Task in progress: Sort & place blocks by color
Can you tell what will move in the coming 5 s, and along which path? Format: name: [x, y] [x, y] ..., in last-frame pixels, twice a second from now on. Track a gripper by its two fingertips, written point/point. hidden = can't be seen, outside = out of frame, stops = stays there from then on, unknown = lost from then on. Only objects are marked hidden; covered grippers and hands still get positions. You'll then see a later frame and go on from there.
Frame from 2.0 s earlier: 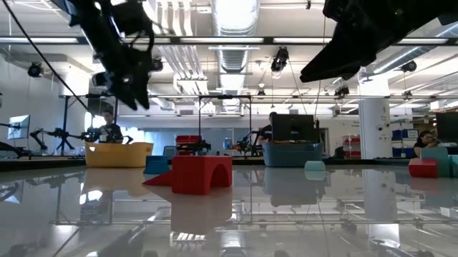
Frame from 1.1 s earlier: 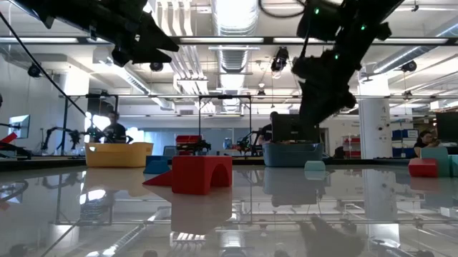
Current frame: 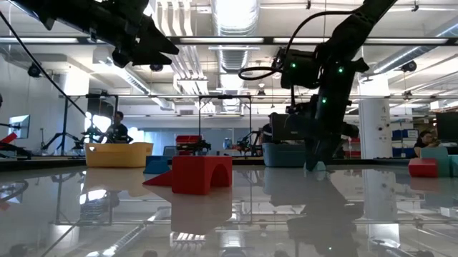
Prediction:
mint rounded block: [315, 166] [316, 166] [316, 166] [316, 166] [311, 166] [306, 166] [288, 132] [260, 76] [233, 19] [228, 9] [228, 9]
robot's left gripper: [168, 60]/[175, 51] [173, 51]/[178, 39] [193, 30]/[196, 9] [195, 22]/[199, 3] [192, 21]/[195, 3] [192, 20]/[195, 2] [195, 39]/[202, 23] [204, 40]/[211, 24] outside outside/[219, 12] [221, 7]/[230, 23]
robot's right gripper: [314, 174]/[320, 173] [305, 121]/[306, 122] [322, 143]/[322, 143] [320, 154]/[307, 148] [325, 174]/[309, 168] [316, 174]/[311, 174] [260, 125]/[257, 129] [232, 46]/[227, 53] [231, 2]/[225, 14] stops

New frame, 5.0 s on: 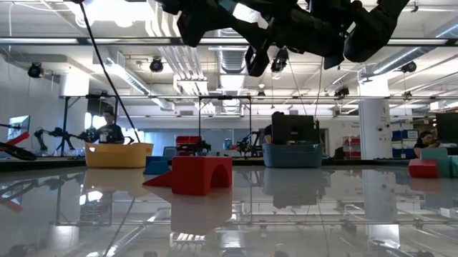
dark blue block: [157, 163] [157, 163] [157, 163] [157, 163] [157, 163] [157, 163] [157, 163] [157, 163] [157, 163] [157, 163] [168, 153]
robot's left gripper: [221, 7]/[230, 23] [225, 8]/[231, 17] outside outside outside outside [125, 108]/[133, 99] [157, 134]/[168, 130] [148, 139]/[163, 135] [146, 163]/[163, 162] [150, 162]/[159, 162]
robot's right gripper: [229, 1]/[224, 15] [228, 4]/[224, 17] [238, 22]/[231, 53] [245, 27]/[239, 54] [245, 27]/[238, 54] [250, 27]/[244, 54] [266, 67]/[266, 82] [266, 81]/[271, 91] [265, 75]/[271, 87] stops

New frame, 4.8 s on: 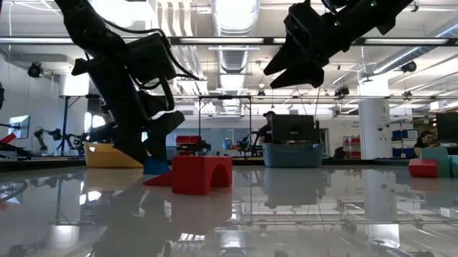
dark blue block: [157, 163] [185, 138] [205, 87] [224, 29] [180, 82] [130, 121] [104, 138] [104, 141] hidden hidden hidden
robot's left gripper: [148, 163]/[161, 162] [175, 145]/[183, 143] [225, 46]/[227, 35] [227, 21]/[229, 6] [199, 75]/[205, 68] [109, 130]/[117, 132] [97, 140]/[105, 143] [98, 139]/[108, 143] [135, 125]/[146, 122] [181, 56]/[186, 45] [185, 48]/[189, 38]
robot's right gripper: [266, 72]/[271, 84] [269, 80]/[273, 89] [275, 35]/[269, 43] [277, 4]/[273, 9] [275, 20]/[274, 22] [276, 21]/[274, 23] [275, 22]/[273, 22] [275, 22]/[273, 22] [273, 29]/[275, 33] [332, 65]/[330, 79] [432, 130]/[434, 128]

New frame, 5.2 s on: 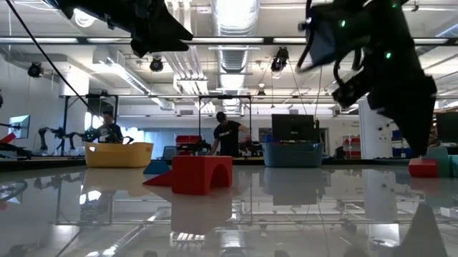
red half-round block: [423, 168] [425, 168] [434, 169] [439, 169] [439, 169] [439, 169] [439, 168] [409, 157] [320, 123] [287, 131] hidden
robot's right gripper: [425, 153]/[424, 145] [432, 178]/[421, 164] [421, 175]/[417, 171] [392, 148]/[392, 148] [426, 132]/[429, 132] [440, 166]/[439, 159] [439, 179]/[437, 173] [403, 156]/[404, 155] [293, 104]/[296, 105] [283, 131]/[288, 131] [282, 140]/[289, 139]

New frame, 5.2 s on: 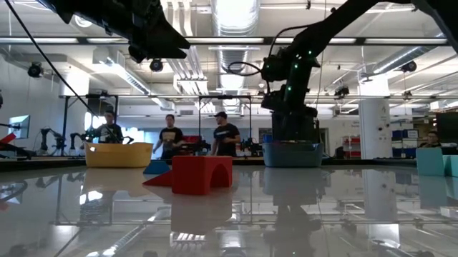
mint angular block: [430, 161] [430, 161] [430, 161] [430, 161] [430, 161] [430, 161] [430, 161] [389, 145] [319, 117] [260, 51] [249, 54]
robot's left gripper: [183, 55]/[186, 46] [181, 59]/[185, 51] [175, 72]/[179, 63] [154, 123]/[164, 115] [152, 145]/[165, 142] [166, 121]/[177, 116] [167, 116]/[178, 111] [174, 112]/[183, 107] [207, 76]/[212, 65] [222, 38]/[224, 22] [240, 37]/[242, 32]
robot's right gripper: [280, 135]/[289, 135] [268, 98]/[274, 101] [246, 88]/[248, 95] [271, 82]/[271, 85] [295, 73]/[297, 78] [415, 138]/[419, 137] [430, 164]/[431, 159] [417, 157]/[417, 156] [336, 112]/[336, 112] [275, 44]/[274, 44] [261, 46]/[261, 46]

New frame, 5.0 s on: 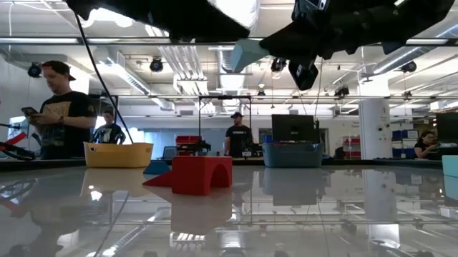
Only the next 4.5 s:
mint angular block: [249, 54] [248, 53] [246, 53] [182, 72] hidden hidden hidden hidden hidden hidden
blue sloped block: [157, 167] [157, 167] [157, 167] [157, 167] [157, 167] [157, 167] [157, 167] [157, 167] [160, 162] [165, 153]
robot's left gripper: [240, 37]/[242, 32] [237, 45]/[246, 49] [237, 47]/[242, 48] [184, 69]/[185, 59] outside outside [151, 141]/[158, 141] [146, 160]/[164, 160] [155, 169]/[166, 169] [146, 123]/[153, 123]
robot's right gripper: [261, 46]/[261, 46] [259, 43]/[259, 44] [258, 44]/[258, 45] [267, 32]/[266, 48] [270, 36]/[269, 52] [272, 41]/[271, 57] [274, 47]/[273, 62] [273, 54]/[272, 66] stops

